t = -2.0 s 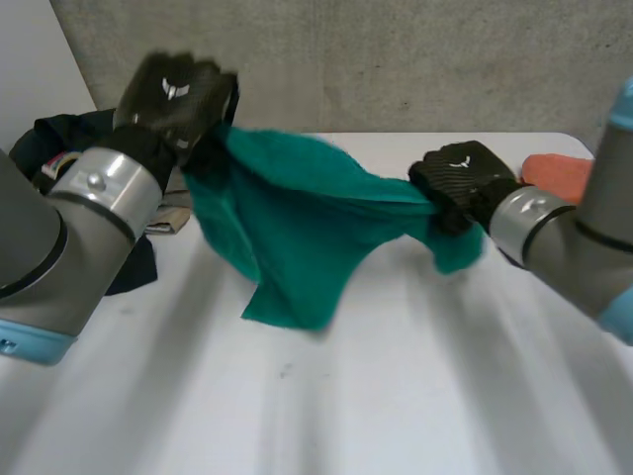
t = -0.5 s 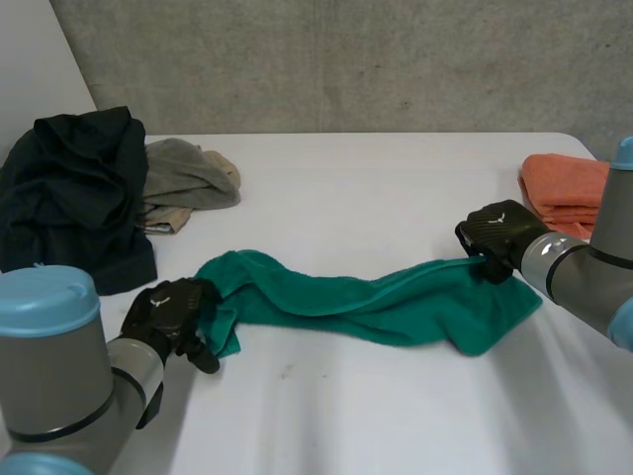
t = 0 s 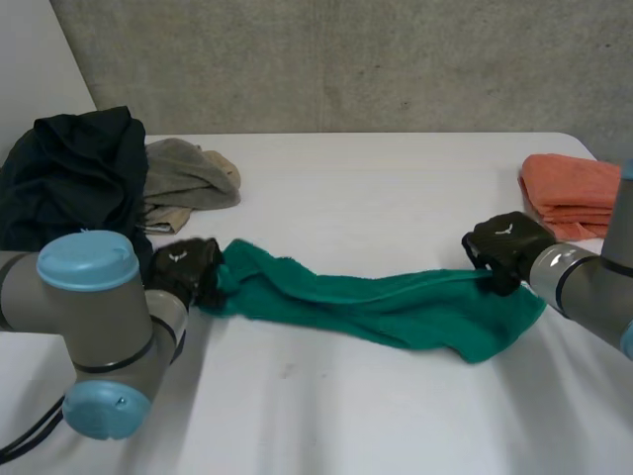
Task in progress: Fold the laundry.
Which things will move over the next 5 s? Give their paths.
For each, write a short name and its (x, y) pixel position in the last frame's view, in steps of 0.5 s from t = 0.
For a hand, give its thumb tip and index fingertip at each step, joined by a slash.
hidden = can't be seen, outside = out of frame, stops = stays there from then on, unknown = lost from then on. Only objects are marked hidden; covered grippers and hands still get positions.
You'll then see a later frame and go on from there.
green towel: (376, 304) (396, 267) (378, 255) (360, 243) (363, 257) (371, 277) (368, 274) (358, 169) (364, 123) (371, 280) (371, 274)
left robot hand: (216, 302)/(220, 265) (150, 223)/(162, 190) (173, 224)/(187, 189) (196, 225)/(212, 188) (185, 230)/(201, 193) (165, 235)/(182, 199) (175, 202)/(191, 166) (186, 109)/(197, 70) (165, 148)/(179, 107) (190, 331)/(223, 288) (205, 256)/(234, 218)
right robot hand: (493, 287)/(473, 260) (596, 245)/(554, 213) (554, 257)/(524, 226) (511, 269)/(495, 240) (538, 286)/(516, 255) (582, 305)/(551, 271) (581, 264)/(550, 231) (555, 124)/(538, 95) (583, 129)/(564, 97) (588, 316)/(553, 278) (558, 242)/(533, 209)

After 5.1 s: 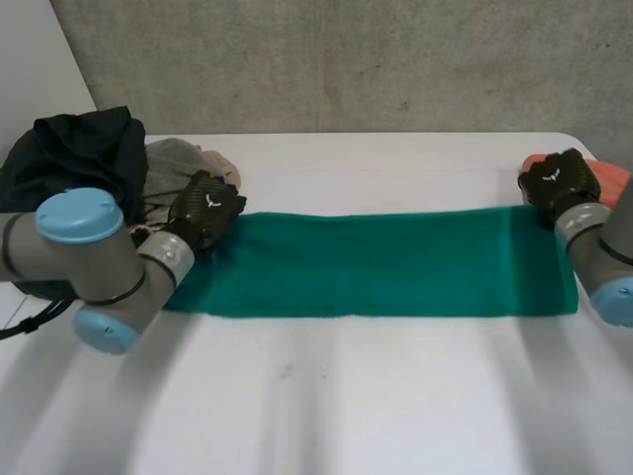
green towel: (368, 264) (363, 261) (361, 262) (361, 262) (358, 261) (358, 261) (382, 263) (387, 268) (356, 276) (358, 279) (339, 282)
left robot hand: (213, 242)/(241, 205) (215, 224)/(252, 158) (206, 240)/(242, 171) (209, 272)/(242, 204) (166, 228)/(176, 159) (196, 232)/(210, 150) (194, 234)/(209, 148) (195, 239)/(211, 148) (210, 248)/(230, 157) (225, 242)/(246, 149) (269, 250)/(285, 159)
right robot hand: (544, 220)/(524, 188) (528, 219)/(505, 154) (512, 257)/(484, 183) (511, 268)/(481, 195) (509, 289)/(479, 217) (548, 303)/(518, 237) (477, 253)/(444, 203) (391, 225)/(357, 187) (366, 270)/(343, 231) (405, 304)/(366, 258) (352, 312)/(303, 241)

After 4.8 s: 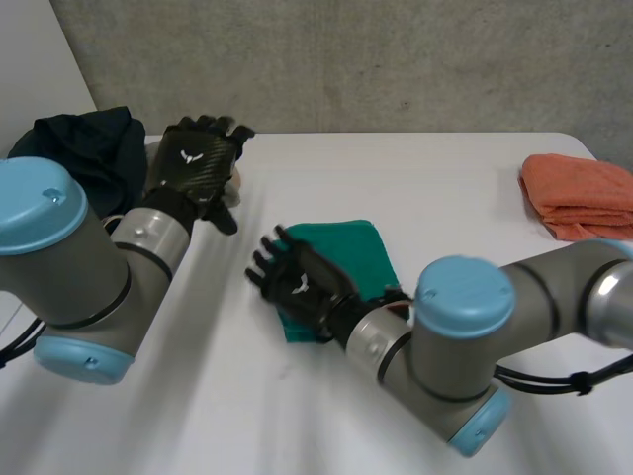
green towel: (339, 282) (339, 282) (331, 287) (328, 285) (324, 274) (446, 150) (542, 93) (564, 129) (587, 165) (595, 179) (595, 179)
dark navy shorts: (77, 206) (77, 206) (77, 206) (77, 206) (77, 206) (77, 206) (77, 206) (77, 206) (77, 206) (87, 204) (150, 219)
left robot hand: (231, 229)/(250, 133) (325, 282)/(338, 199) (294, 321)/(296, 244) (331, 240)/(378, 147) (330, 241)/(375, 147) (322, 204)/(369, 103) (301, 167)/(339, 60) (269, 141)/(294, 35) (238, 116)/(248, 10) (177, 135)/(182, 59) (174, 175)/(187, 128)
right robot hand: (318, 336)/(249, 274) (402, 274)/(385, 192) (394, 308)/(366, 234) (353, 360)/(307, 281) (347, 315)/(314, 261) (467, 161)/(451, 115) (543, 83)/(529, 24) (534, 105)/(513, 30) (525, 127)/(497, 37) (501, 209)/(465, 122) (493, 275)/(454, 194)

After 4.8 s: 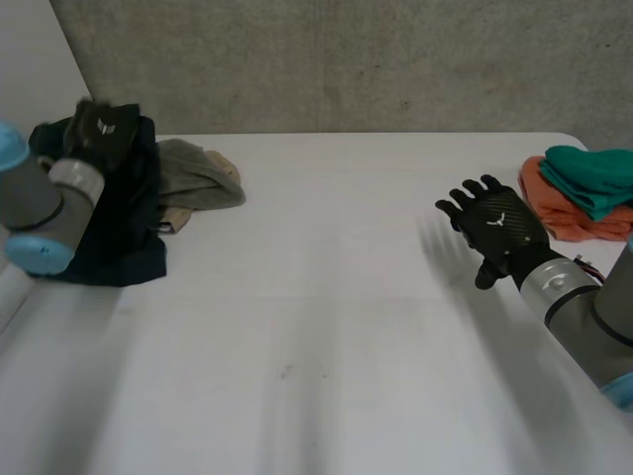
dark navy shorts: (96, 202) (231, 244) (336, 279) (326, 281) (320, 277) (330, 247) (335, 231) (300, 192) (345, 238) (390, 284) (396, 272)
left robot hand: (129, 163)/(136, 119) (241, 192)/(265, 142) (323, 219)/(357, 165) (281, 235)/(305, 191) (258, 228)/(274, 191) (310, 132)/(327, 94) (339, 104)/(355, 68) (381, 104)/(403, 64) (384, 203)/(408, 160) (387, 302)/(412, 256) (335, 275)/(359, 230)
right robot hand: (482, 283)/(439, 205) (511, 263)/(476, 178) (522, 257)/(493, 169) (459, 312)/(427, 232) (423, 344)/(390, 267) (493, 280)/(470, 194) (537, 268)/(520, 178) (538, 280)/(519, 190) (573, 289)/(547, 198) (607, 297)/(575, 205) (602, 245)/(569, 172)

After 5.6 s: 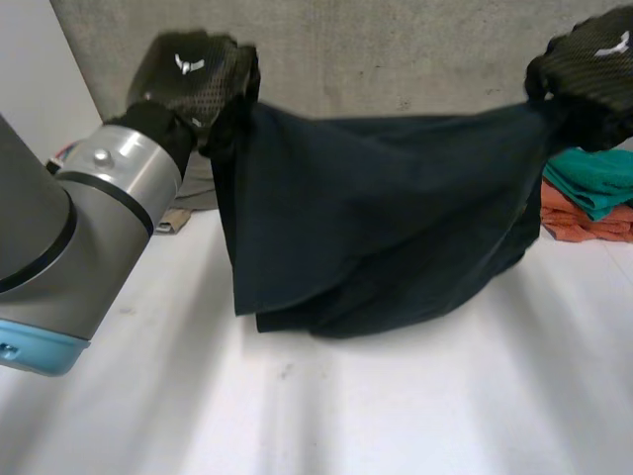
dark navy shorts: (374, 213) (353, 161) (336, 131) (366, 274) (379, 302) (381, 265) (382, 250) (394, 255) (395, 262) (385, 269) (376, 276)
left robot hand: (229, 143)/(251, 99) (206, 74)/(216, 53) (201, 121)/(216, 100) (234, 327)/(266, 272) (238, 325)/(276, 263) (268, 227)/(299, 154) (278, 205)/(308, 132) (271, 196)/(293, 98) (280, 209)/(297, 110) (299, 243)/(318, 165) (318, 277)/(338, 220)
right robot hand: (564, 134)/(534, 99) (504, 110)/(481, 82) (492, 140)/(475, 109) (495, 337)/(464, 298) (520, 339)/(486, 294) (497, 245)/(471, 189) (504, 261)/(482, 222) (424, 274)/(401, 231) (397, 276)/(371, 222) (424, 283)/(393, 221) (451, 290)/(415, 220)

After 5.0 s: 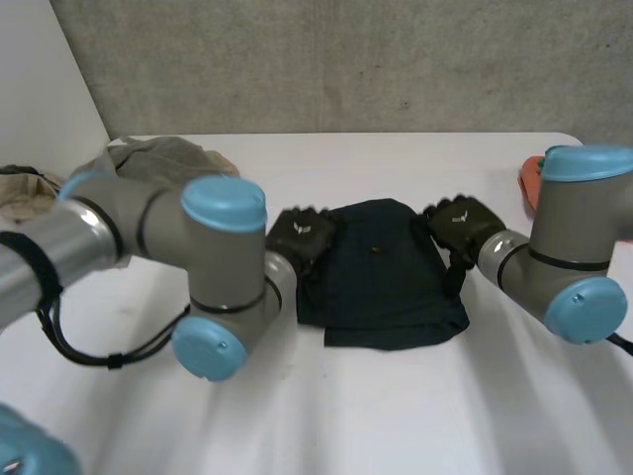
green towel: (595, 179) (595, 179) (595, 179) (595, 179) (595, 182) (595, 194) hidden hidden (595, 194) stops
dark navy shorts: (376, 276) (376, 276) (368, 271) (477, 174) (591, 94) (601, 168) stops
gray towel: (139, 193) (139, 193) (139, 193) (139, 193) (139, 193) (139, 193) (139, 193) (147, 160) (158, 106) (272, 197) (344, 272)
left robot hand: (318, 277)/(338, 220) (369, 247)/(427, 153) (381, 248)/(452, 150) (381, 227)/(456, 121) (383, 209)/(460, 94) (392, 230)/(472, 117) (238, 145)/(271, 37) (172, 93)/(192, 8) (166, 62)/(192, 13) (257, 184)/(281, 130) (303, 295)/(323, 224)
right robot hand: (451, 290)/(415, 220) (425, 327)/(381, 249) (408, 316)/(383, 258) outside outside outside (514, 172)/(487, 73) (510, 203)/(480, 108) (503, 255)/(469, 166) (504, 269)/(480, 178) (480, 299)/(455, 211)

